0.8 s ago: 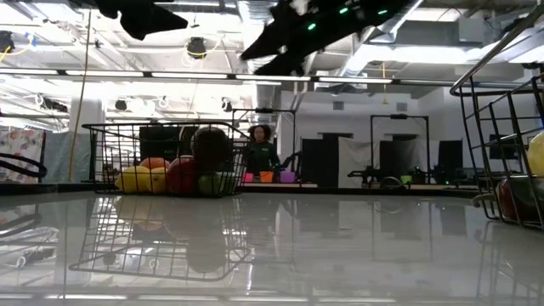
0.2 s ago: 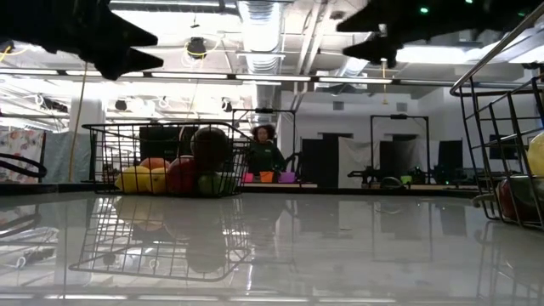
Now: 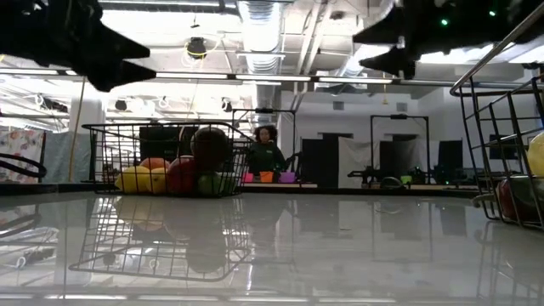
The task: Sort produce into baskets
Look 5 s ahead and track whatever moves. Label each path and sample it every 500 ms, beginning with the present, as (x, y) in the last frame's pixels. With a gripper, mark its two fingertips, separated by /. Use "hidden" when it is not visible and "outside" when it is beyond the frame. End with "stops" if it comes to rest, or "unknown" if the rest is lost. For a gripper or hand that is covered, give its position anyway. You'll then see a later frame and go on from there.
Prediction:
robot's left gripper: (156, 71)/(151, 52) (142, 75)/(137, 58) (138, 75)/(128, 60) (140, 86)/(129, 73) (139, 91)/(133, 72) stops
robot's right gripper: (351, 36)/(358, 61) (389, 45)/(398, 68) (419, 45)/(421, 71) (418, 57)/(419, 86) (415, 72)/(418, 98) (414, 80)/(418, 104) stops

